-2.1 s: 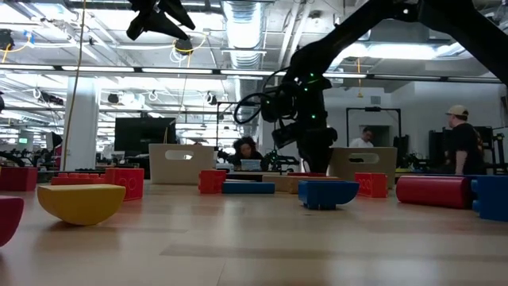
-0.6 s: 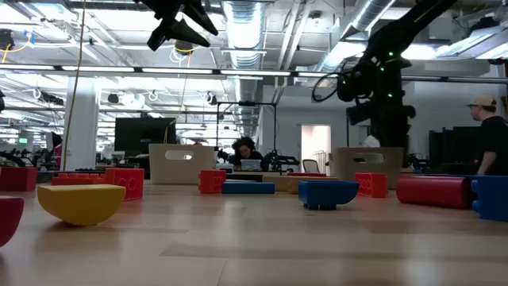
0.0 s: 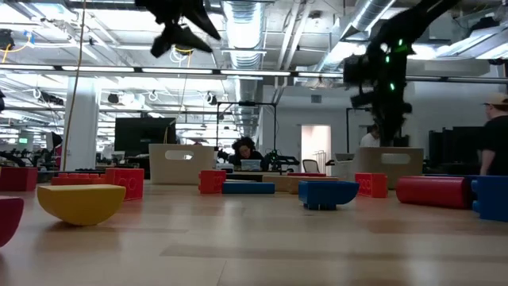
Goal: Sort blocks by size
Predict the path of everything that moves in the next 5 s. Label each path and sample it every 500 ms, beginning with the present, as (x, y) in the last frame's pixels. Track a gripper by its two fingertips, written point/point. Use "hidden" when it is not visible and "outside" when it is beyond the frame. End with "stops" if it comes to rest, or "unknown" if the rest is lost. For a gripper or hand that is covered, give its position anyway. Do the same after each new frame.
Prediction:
red studded toy brick: (212, 182) (212, 182) (212, 182) (212, 182) (211, 181) (209, 146) (202, 112) hidden hidden hidden hidden
robot's left gripper: (213, 55)/(220, 45) (204, 131)/(218, 122) (195, 147)/(211, 141) (198, 161)/(224, 155) (202, 181)/(221, 179) (209, 150)/(215, 148) (185, 126)/(192, 124) (187, 126)/(203, 121) (210, 102)/(225, 94) (204, 80)/(219, 71) (196, 84)/(211, 76)
robot's right gripper: (382, 144)/(380, 143) (355, 103)/(355, 106) (346, 98)/(346, 101) (336, 94)/(337, 96) (337, 94)/(338, 97) (337, 95)/(338, 97) (315, 79)/(319, 83) (313, 90)/(314, 97) (316, 151)/(314, 154) (309, 159)/(306, 161) (314, 186)/(311, 186)

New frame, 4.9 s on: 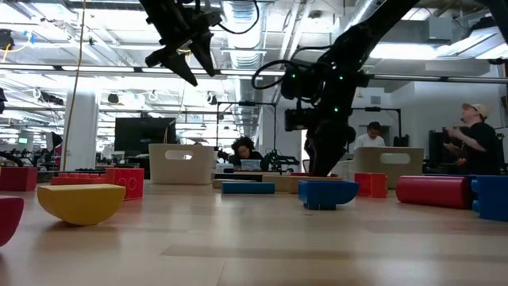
red rectangular block: (309, 179) (310, 179) (294, 132) (278, 85) (267, 55) (266, 57) (217, 93) (187, 147) hidden hidden hidden
red arch block: (324, 179) (323, 179) (321, 179) (319, 179) (317, 179) (317, 179) (317, 179) (317, 179) (317, 179) (317, 179) (303, 178)
robot's left gripper: (197, 84)/(212, 76) (197, 84)/(211, 76) (224, 66)/(234, 56) (246, 46)/(252, 34) (261, 53)/(266, 42) (261, 55)/(265, 49) (216, 91)/(221, 88) (182, 126)/(194, 126) (181, 103)/(197, 99) (184, 85)/(200, 78) (184, 84)/(201, 77)
robot's right gripper: (315, 185)/(312, 185) (315, 184)/(313, 183) (281, 109)/(281, 111) (270, 62)/(268, 65) (268, 56)/(266, 60) (268, 54)/(265, 60) (287, 66)/(288, 70) (295, 75)/(295, 81) (329, 134)/(318, 138) (327, 169)/(316, 169) (321, 172)/(314, 172)

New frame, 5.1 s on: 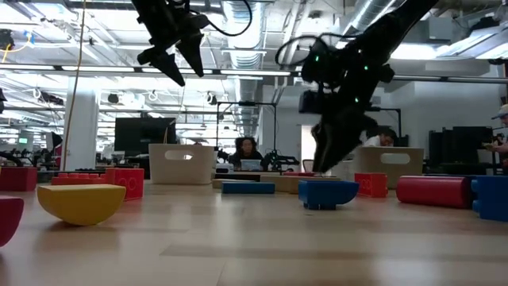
red arch block: (300, 178) (298, 178) (298, 178) (303, 178) (306, 178) (299, 130) (280, 81) (259, 52) (238, 37) (243, 29) (248, 22)
robot's left gripper: (184, 84)/(201, 77) (184, 84)/(201, 76) (185, 84)/(197, 75) (180, 75)/(189, 65) (179, 75)/(188, 65) (183, 74)/(195, 64) (200, 72)/(212, 61) (219, 53)/(213, 45) (231, 29)/(219, 24) (244, 17)/(232, 13) (257, 9)/(250, 5)
robot's right gripper: (319, 168)/(313, 168) (297, 140)/(305, 146) (287, 163)/(303, 168) (295, 186)/(312, 186) (299, 185)/(308, 186) (291, 130)/(297, 134) (287, 88)/(291, 95) (235, 42)/(237, 56) (234, 24)/(234, 42) (244, 0)/(240, 21) outside/(247, 15)

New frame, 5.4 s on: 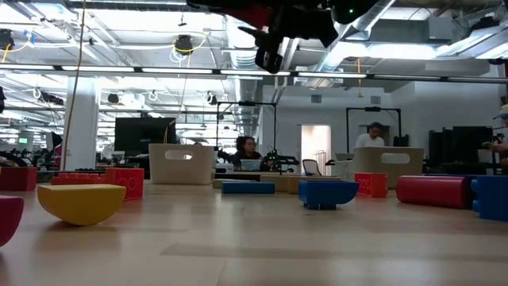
red arch block: (252, 16) (215, 74) (177, 133) hidden hidden hidden hidden hidden hidden hidden hidden
plain wooden block: (280, 184) (280, 184) (280, 184) (281, 173) (283, 160) (285, 146) (255, 50) (239, 16) (235, 8) hidden hidden
flat blue block: (248, 188) (248, 188) (248, 188) (243, 186) (235, 185) (228, 184) stops
robot's left gripper: (248, 14)/(242, 11) (189, 100)/(188, 100) (174, 124)/(180, 124) (170, 113)/(180, 111) (161, 90)/(169, 86) (164, 88)/(173, 81) (219, 62)/(226, 46) (245, 42)/(251, 23) (247, 18)/(247, 14) (210, 74)/(212, 71) (183, 144)/(192, 141)
robot's right gripper: outside/(241, 28) (258, 65)/(265, 87) (284, 91)/(287, 107) (272, 153)/(277, 157) (271, 181)/(277, 181) (277, 164)/(279, 164) (242, 34)/(243, 40) outside/(227, 4) outside (248, 15)/(254, 32) (258, 52)/(262, 67)

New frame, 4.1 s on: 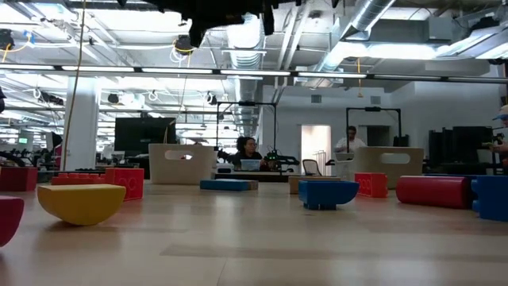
plain wooden block: (314, 185) (314, 185) (314, 185) (314, 185) (314, 185) (314, 184) (291, 136) (250, 65) (236, 37) (210, 88) (178, 149)
robot's left gripper: (242, 25)/(243, 21) (200, 94)/(202, 93) (183, 145)/(194, 141) (191, 105)/(198, 97) (188, 96)/(195, 87) (183, 99)/(191, 90) (212, 69)/(213, 56) (230, 46)/(230, 34) (234, 33)/(234, 28) (208, 83)/(209, 82) (180, 128)/(187, 126)
robot's right gripper: outside (251, 19)/(256, 35) (262, 55)/(266, 70) (302, 108)/(300, 118) (317, 157)/(313, 161) (329, 193)/(325, 192) (287, 123)/(286, 124) (248, 59)/(249, 62) (237, 39)/(239, 45) (253, 63)/(259, 75) (274, 79)/(278, 91)

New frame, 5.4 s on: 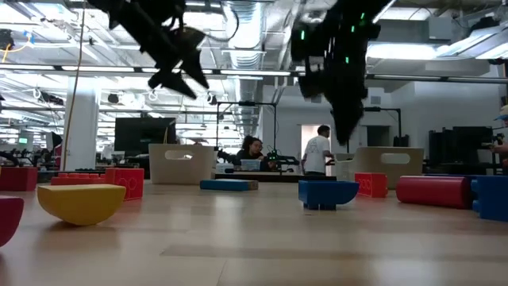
plain wooden block: (343, 183) (343, 183) (343, 183) (343, 183) (343, 183) (343, 183) (342, 178) (295, 123) (231, 33) (229, 11) hidden
robot's left gripper: (197, 96)/(208, 88) (200, 66)/(209, 55) (191, 68)/(198, 58) (191, 67)/(200, 56) (190, 68)/(200, 56) (189, 70)/(198, 58) (186, 72)/(193, 63) (190, 74)/(197, 62) (217, 62)/(222, 45) (226, 44)/(231, 27) (234, 16)/(235, 6)
robot's right gripper: (342, 141)/(345, 147) (348, 181)/(356, 182) (325, 161)/(333, 164) (333, 163)/(340, 162) (339, 163)/(343, 163) (337, 176)/(342, 175) (341, 187)/(343, 187) (266, 107)/(269, 110) (225, 16)/(226, 22) outside outside

